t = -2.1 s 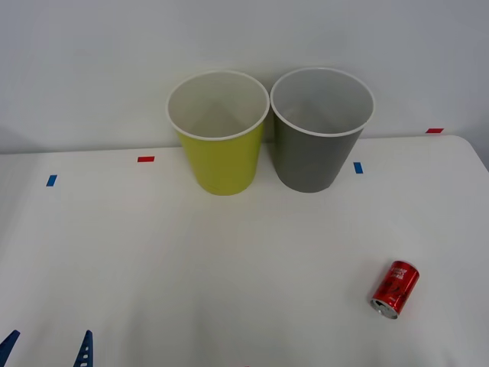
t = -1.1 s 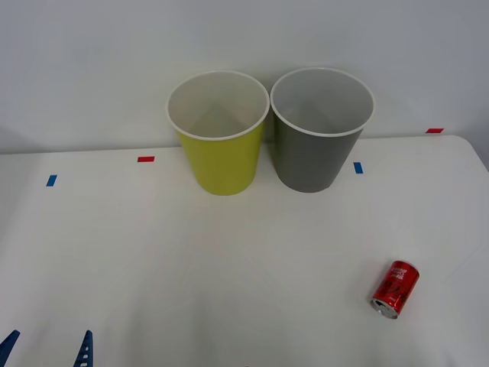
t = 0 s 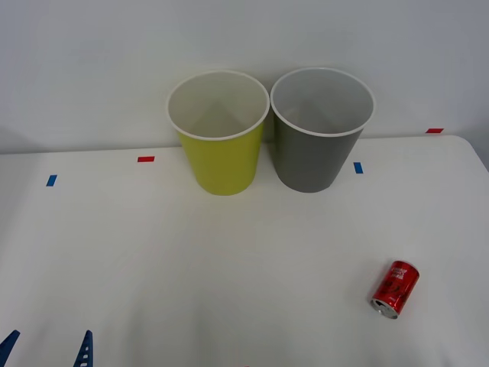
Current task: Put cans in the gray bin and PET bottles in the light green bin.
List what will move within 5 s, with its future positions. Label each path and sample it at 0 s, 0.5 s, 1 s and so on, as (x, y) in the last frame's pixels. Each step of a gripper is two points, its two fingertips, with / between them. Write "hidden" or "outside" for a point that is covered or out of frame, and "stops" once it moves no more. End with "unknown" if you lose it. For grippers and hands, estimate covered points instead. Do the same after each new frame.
robot's right gripper: outside (423, 363)/outside (436, 326)/outside (431, 293)/outside (424, 276)/(480, 306) (417, 258)/(467, 292) (414, 259)/(458, 297) (410, 260)/(451, 298) (408, 265)/(448, 304) (400, 267)/(436, 308) (382, 258)/(413, 298)

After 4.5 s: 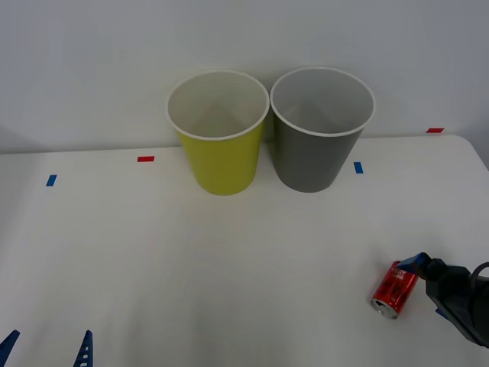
red soda can: (395, 289) (395, 289) (395, 289) (395, 289) (395, 289) (395, 289) (396, 293) (401, 292) (411, 273) (426, 243) (441, 212)
robot's right gripper: (400, 267)/(437, 308) (382, 258)/(414, 298) (380, 263)/(418, 300) (376, 262)/(416, 295) (374, 265)/(416, 296) (377, 270)/(421, 300) (386, 277)/(410, 292) (395, 282)/(397, 283) (408, 269)/(411, 270) (426, 239)/(428, 240) (437, 204)/(440, 204)

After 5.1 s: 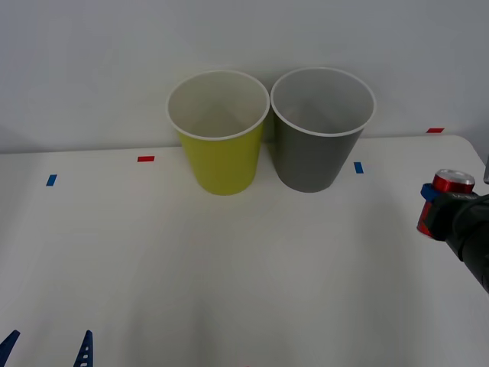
red soda can: (445, 204) (443, 146) (427, 94) (404, 44) (377, 35) (348, 36) hidden hidden hidden hidden hidden
robot's right gripper: (438, 189)/(441, 189) (438, 129)/(441, 129) (425, 70)/(428, 71) (397, 21)/(400, 22) (357, 6)/(360, 6) (332, 15)/(335, 15) (330, 16)/(341, 15) (309, 20)/(362, 13) (313, 27)/(369, 19) (354, 32)/(413, 29) (395, 100)/(457, 100)

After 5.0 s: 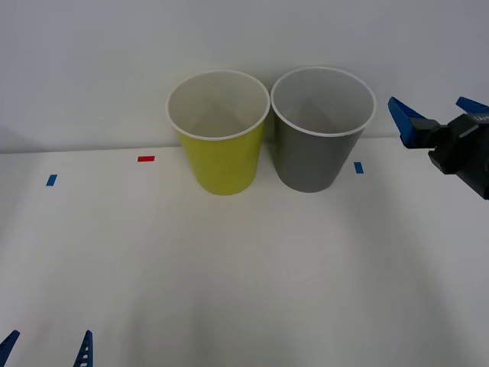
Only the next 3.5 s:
robot's right gripper: (395, 100)/(457, 100) (416, 153)/(483, 156) (415, 157)/(480, 165) (406, 165)/(471, 172) (398, 180)/(460, 182) (398, 245)/(461, 243) (402, 312)/(467, 309) (401, 324)/(466, 322)

